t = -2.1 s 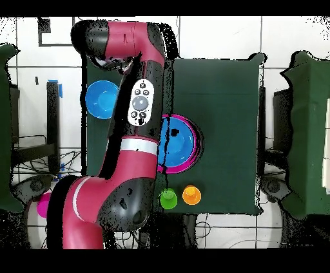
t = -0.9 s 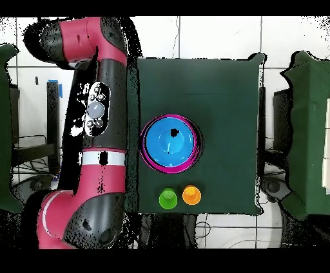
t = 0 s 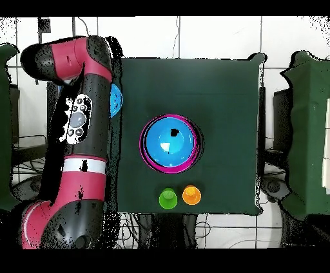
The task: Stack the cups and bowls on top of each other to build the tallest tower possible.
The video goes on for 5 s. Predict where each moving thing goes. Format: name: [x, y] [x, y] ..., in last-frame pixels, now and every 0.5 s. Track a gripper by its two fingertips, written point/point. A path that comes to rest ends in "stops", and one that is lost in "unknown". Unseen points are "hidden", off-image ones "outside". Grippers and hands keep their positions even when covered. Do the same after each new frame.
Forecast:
blue bowl: [104, 99] [104, 99] [104, 99] [103, 99] [101, 99] [101, 99] [102, 101] [102, 107] [100, 109] [102, 110] [105, 113]
gripper: [104, 67]/[111, 75] [113, 75]/[119, 83] [123, 88]/[129, 95] [123, 97]/[128, 104] [108, 98]/[113, 106] [103, 101]/[109, 108] [103, 105]/[109, 112] [99, 110]/[105, 116] [97, 112]/[103, 118] [107, 112]/[113, 119] [118, 110]/[124, 117]

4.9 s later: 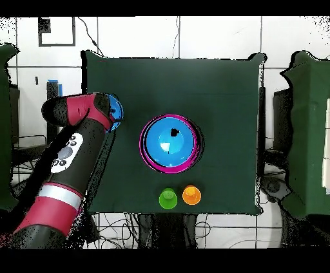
blue bowl: [105, 113] [106, 113] [107, 112] [107, 112] [113, 99] [111, 98] [110, 96] [107, 99] [101, 93] [94, 76] [88, 55]
gripper: [116, 111]/[121, 118] [123, 110]/[128, 118] [123, 112]/[128, 119] [123, 111]/[128, 118] [124, 112]/[125, 113] [123, 110]/[124, 111] [121, 108]/[122, 108] [117, 108]/[117, 108] [110, 100]/[110, 100] [106, 82]/[106, 82] [98, 60]/[98, 60]

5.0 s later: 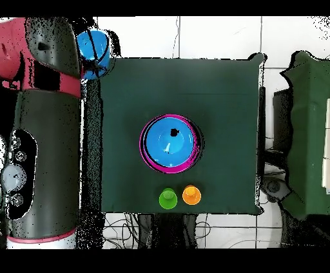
blue bowl: [88, 55] [80, 39] [84, 27] hidden hidden hidden hidden hidden [135, 25] [148, 27] [164, 31]
gripper: [98, 61]/[98, 61] [91, 42]/[91, 42] [101, 28]/[101, 28] [112, 22]/[112, 22] [122, 20]/[122, 20] [129, 19]/[129, 19] [141, 22]/[141, 22] [145, 23]/[145, 23] [148, 22]/[148, 22] [167, 24]/[167, 24] [178, 30]/[178, 30]

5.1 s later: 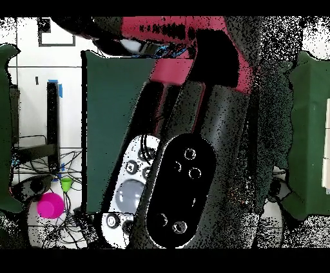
blue bowl: [166, 32] [169, 34] [176, 37] hidden hidden hidden hidden hidden hidden [188, 66] [182, 70]
gripper: [178, 31]/[178, 31] [178, 29]/[178, 29] [182, 31]/[182, 31] [192, 48]/[192, 48] [192, 53]/[192, 53] [191, 54]/[191, 54] [194, 63]/[194, 63] [199, 69]/[199, 69] [200, 69]/[200, 69] [197, 73]/[197, 73] [193, 77]/[193, 77]

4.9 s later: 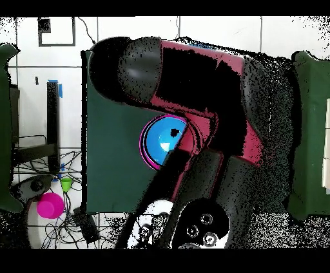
blue bowl: [183, 70] [180, 73] [178, 78] [175, 87] [171, 92] [167, 97] [166, 99] [165, 102] [160, 104] [160, 107] [163, 107]
gripper: [193, 77]/[193, 77] [192, 78]/[192, 78] [194, 84]/[194, 84] [192, 94]/[192, 94] [188, 100]/[188, 100] [188, 102]/[188, 102] [188, 104]/[188, 104] [187, 108]/[187, 108] [182, 109]/[182, 109] [182, 112]/[182, 112] [189, 113]/[189, 113]

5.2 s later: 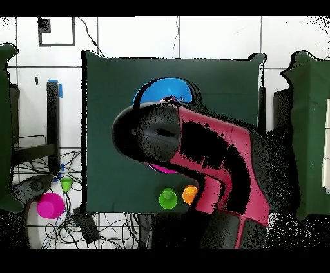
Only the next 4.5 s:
blue bowl: [164, 107] [159, 108] [157, 111] [158, 113] [162, 116] [163, 116] [156, 104] [156, 88] [163, 86] [161, 84]
blue bowl: hidden hidden hidden hidden hidden hidden hidden [148, 130] [127, 128] [116, 140]
pink bowl: [169, 144] hidden hidden hidden hidden hidden hidden hidden [137, 128] [135, 163]
yellow cup: hidden hidden hidden hidden hidden hidden hidden hidden [125, 128] [124, 164]
gripper: [189, 113]/[189, 113] [184, 115]/[184, 115] [182, 117]/[182, 117] [183, 120]/[183, 120] [189, 124]/[189, 124] [189, 125]/[189, 125] [181, 120]/[185, 123] [177, 114]/[188, 124] [176, 114]/[188, 124] [171, 114]/[182, 123]

